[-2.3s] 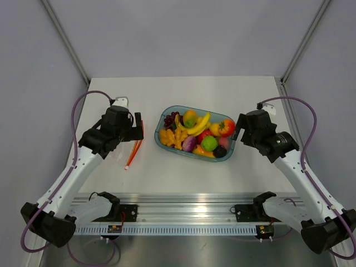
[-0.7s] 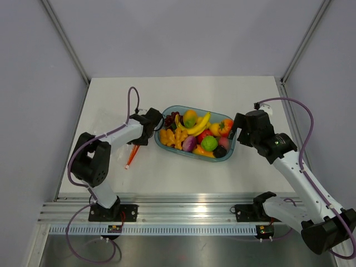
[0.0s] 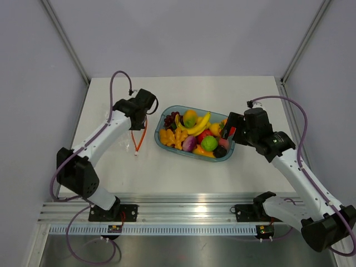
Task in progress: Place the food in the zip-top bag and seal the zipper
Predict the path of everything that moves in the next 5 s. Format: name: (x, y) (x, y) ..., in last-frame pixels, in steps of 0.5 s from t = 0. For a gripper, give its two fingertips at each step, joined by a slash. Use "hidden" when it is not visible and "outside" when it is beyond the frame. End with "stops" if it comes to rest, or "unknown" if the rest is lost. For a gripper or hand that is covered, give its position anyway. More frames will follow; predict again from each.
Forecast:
clear zip-top bag with orange zipper: (123, 132) (135, 132) (136, 132) (135, 134) (138, 140) (140, 139) (142, 136) (143, 137) (144, 137) (146, 137) (147, 137)
robot's left gripper: (132, 128)/(132, 128) (139, 128)/(139, 128) (141, 127)/(141, 127) (129, 131)/(129, 131) (133, 132)/(148, 131) (140, 140)/(143, 139) (141, 131)/(141, 131) (145, 133)/(145, 133) (146, 132)/(146, 132) (149, 133)/(149, 133) (150, 133)/(150, 133)
robot's right gripper: (221, 133)/(239, 137) (169, 128)/(187, 127) (154, 130)/(159, 130) (149, 134)/(149, 134) (148, 139)/(148, 139) (149, 139)/(149, 139) (162, 133)/(162, 133) (167, 133)/(182, 132) (204, 140)/(222, 137) (203, 146)/(219, 140) (200, 147)/(215, 141)

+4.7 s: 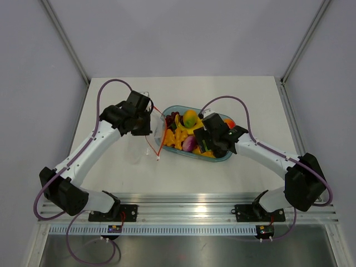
clear zip-top bag with orange zipper: (146, 137) (147, 137) (148, 137) (149, 137) (150, 138) (153, 140) stops
green round fruit: (209, 144) (208, 143) (206, 140) (189, 129) (165, 130) (163, 137) (145, 145) stops
robot's left gripper: (149, 133)/(149, 133) (150, 133)/(150, 133) (151, 133)/(151, 133) (152, 134)/(152, 134) (152, 134)/(152, 134) (155, 135)/(155, 135) (155, 135)/(155, 135) stops
robot's right gripper: (201, 147)/(216, 141) (200, 147)/(215, 141) (202, 144)/(215, 140) (181, 132)/(194, 126) (160, 135)/(171, 129) (154, 132)/(169, 125) (175, 126)/(191, 120) (215, 140)/(233, 139) (213, 148)/(226, 147) (214, 149)/(224, 149) (213, 141)/(221, 140)

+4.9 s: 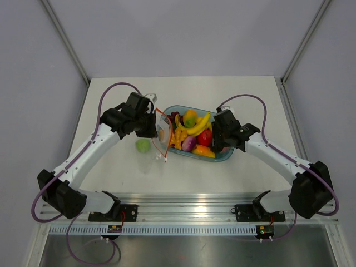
dark purple round fruit: (217, 147) (214, 146) (211, 145) (212, 146) (214, 145) (190, 128) (162, 139) (148, 152) (147, 160) stops
robot's right gripper: (213, 142)/(222, 142) (211, 135)/(217, 135) (206, 140)/(216, 139) (205, 144)/(219, 143) (208, 144)/(219, 144) (184, 124)/(195, 123) (162, 133)/(175, 129) (175, 125)/(192, 122) (219, 121)/(238, 123) (221, 124)/(240, 126) (218, 124)/(234, 126)

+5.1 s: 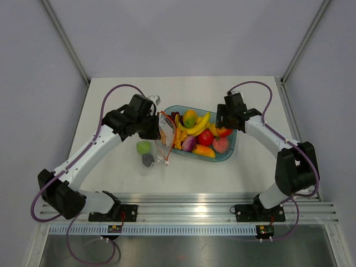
red-orange tomato: (224, 129) (224, 129) (223, 129) (214, 128) (185, 124) (170, 135) (161, 141) (153, 147) (152, 152) (150, 152) (146, 152)
robot's left gripper: (161, 137)/(161, 137) (161, 137)/(161, 137) (162, 137)/(162, 137) (162, 137)/(162, 137) (163, 137)/(163, 137) (162, 137)/(162, 137) (162, 137)/(162, 137) (156, 136)/(161, 136) (147, 136)/(154, 135) (150, 137)/(150, 137) (147, 132)/(147, 132)
robot's right gripper: (218, 124)/(233, 126) (220, 124)/(233, 126) (220, 124)/(232, 125) (215, 124)/(227, 125) (181, 119)/(194, 117) (163, 129)/(177, 125) (169, 125)/(184, 121) (175, 131)/(175, 131) (169, 129)/(169, 129) (169, 131)/(169, 131) (166, 133)/(179, 132)

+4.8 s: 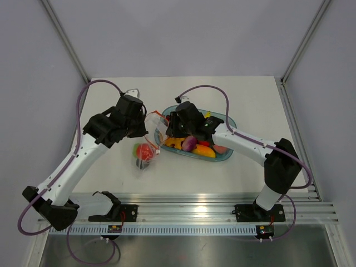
purple onion: (189, 144) (189, 144) (189, 143) (192, 140) (191, 126) (169, 132) (151, 144) (147, 147) stops
orange-yellow ginger root: (174, 138) (174, 138) (174, 138) (174, 138) (174, 138) (175, 138) (175, 138) (174, 138) (173, 138) (178, 127) (180, 114)
robot's left gripper: (145, 130)/(145, 130) (149, 132)/(149, 132) (150, 132)/(150, 132) (153, 132)/(153, 132) (154, 133)/(154, 133) (153, 133)/(153, 133) (152, 133)/(152, 133) (149, 132)/(149, 132) stops
robot's right gripper: (167, 133)/(172, 133) (186, 128)/(201, 128) (184, 143)/(199, 143) (188, 142)/(199, 142) (189, 126)/(200, 127) (159, 122)/(171, 121) (175, 118)/(190, 117) (181, 143)/(194, 143) (174, 145)/(184, 146) (183, 136)/(183, 136) (189, 125)/(189, 125)

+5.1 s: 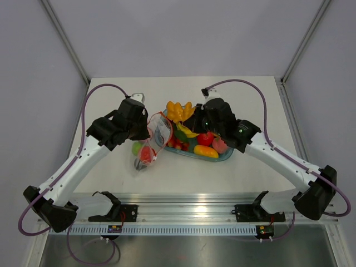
dark purple round fruit: (140, 164) (140, 164) (140, 164) (139, 165) (139, 165) (139, 165) (140, 166) (140, 166) (140, 166) (141, 166) (145, 169)
orange-yellow ginger root: (180, 112) (173, 121) (161, 126) (159, 136) stops
pink peach: (221, 145) (221, 145) (221, 145) (221, 145) (221, 145) (221, 145) (220, 146) (219, 145) (215, 133) (183, 124) (154, 141)
robot's right gripper: (187, 123)/(187, 123) (180, 133)/(180, 133) (169, 133)/(169, 133) (156, 140)/(167, 137) (185, 133)/(196, 131) (209, 135)/(225, 135) (210, 142)/(226, 140) (212, 144)/(227, 141) (212, 131)/(227, 130) (177, 119)/(192, 117) (151, 131)/(166, 127)

